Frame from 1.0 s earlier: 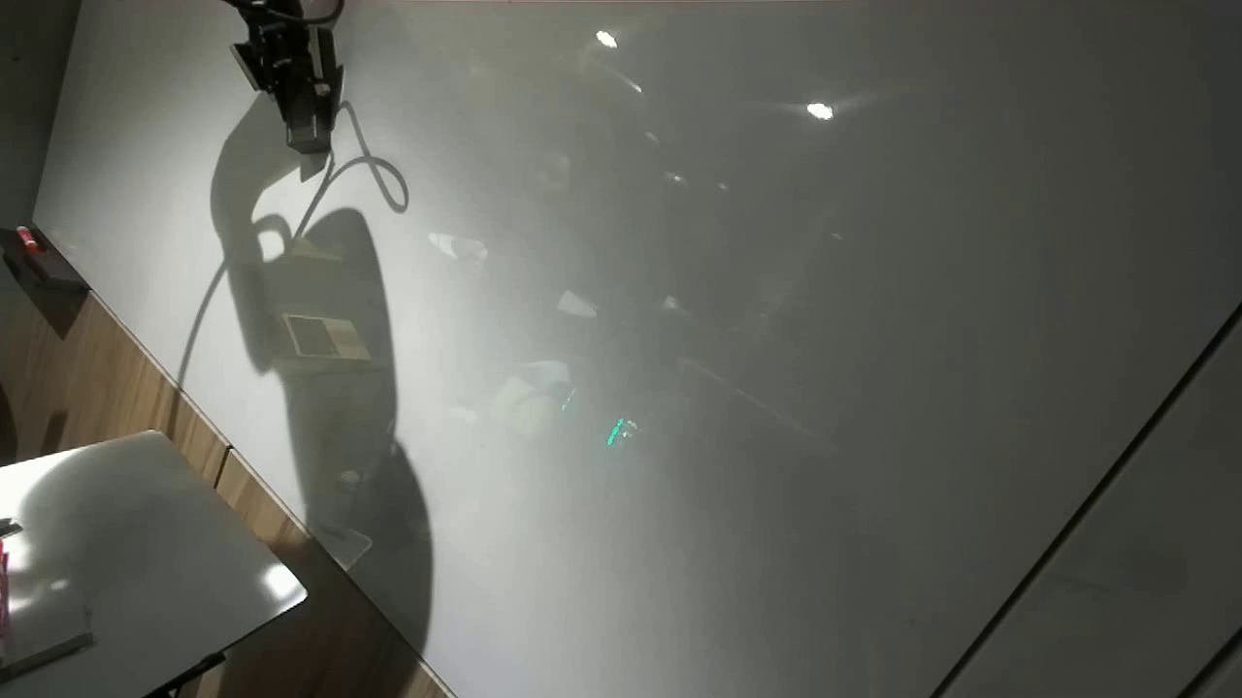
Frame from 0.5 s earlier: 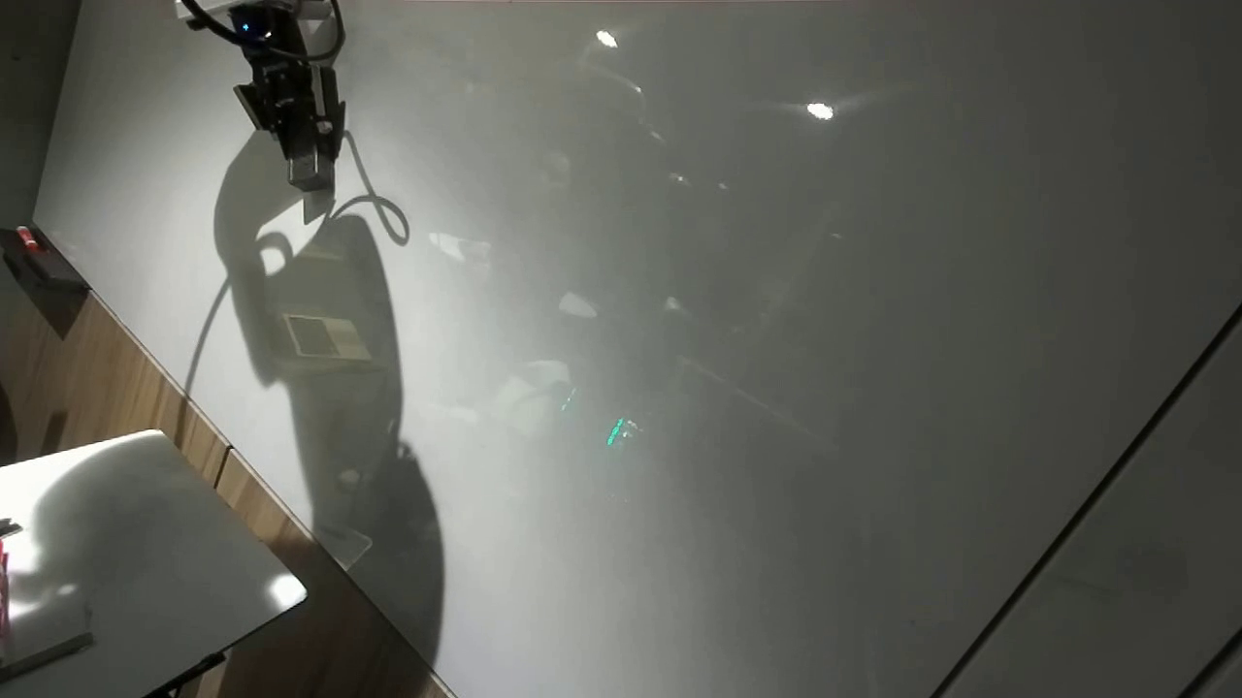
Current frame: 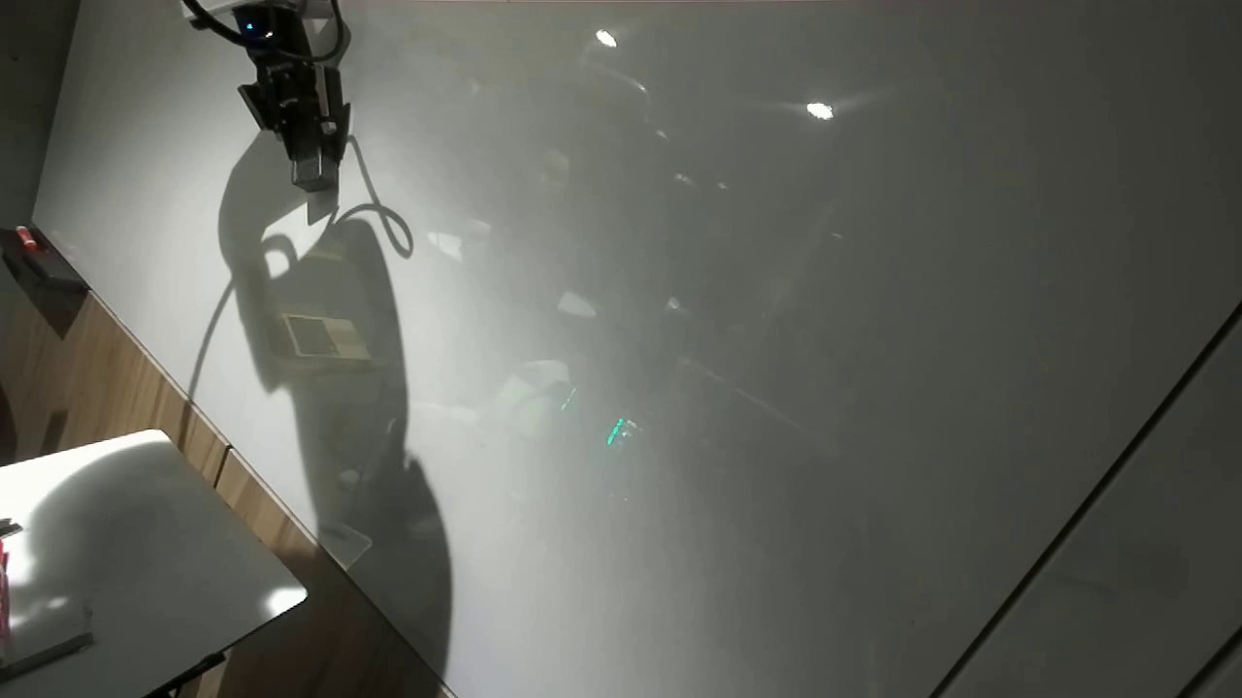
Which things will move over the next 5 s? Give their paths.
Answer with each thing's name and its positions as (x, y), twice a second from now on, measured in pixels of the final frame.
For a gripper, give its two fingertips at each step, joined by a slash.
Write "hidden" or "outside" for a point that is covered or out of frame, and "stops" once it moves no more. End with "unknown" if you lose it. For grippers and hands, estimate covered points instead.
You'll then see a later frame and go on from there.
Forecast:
dark whiteboard eraser: (310, 151) (314, 113) (317, 75) (331, 38) (346, 15) (338, 37) (307, 100) (237, 255) (171, 394) (114, 488) (160, 450)
gripper: (331, 154)/(302, 161) (335, 112)/(307, 118) (336, 83)/(308, 88) (352, 30)/(325, 34) (363, 11)/(336, 14) (368, 27)/(338, 28) (331, 99)/(298, 97) (282, 233)/(247, 230) (183, 429)/(144, 418) (139, 509)/(100, 490) (192, 457)/(154, 439)

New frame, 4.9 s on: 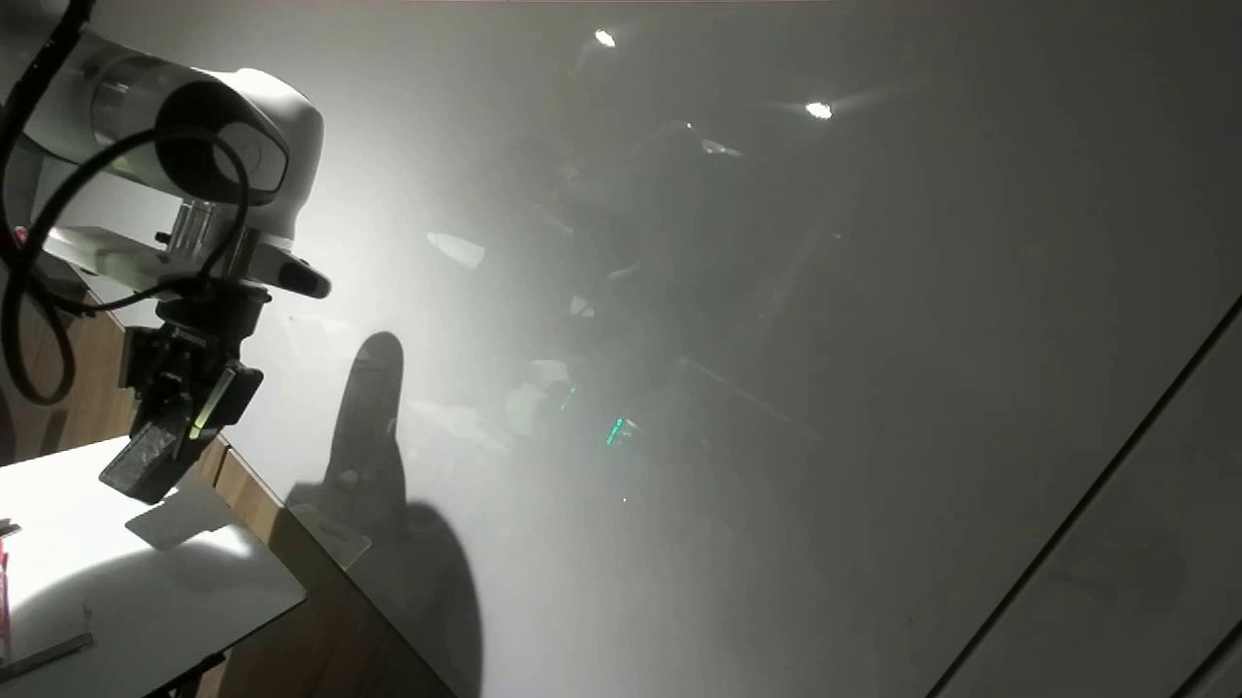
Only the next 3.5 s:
dark whiteboard eraser: (157, 450) (169, 450) (137, 475) (137, 488) stops
gripper: (186, 460)/(148, 442) (200, 456)/(163, 439) (165, 486)/(130, 465) (169, 496)/(125, 469) (184, 492)/(126, 457) (206, 445)/(143, 413) (189, 355)/(109, 331) (183, 354)/(101, 330)

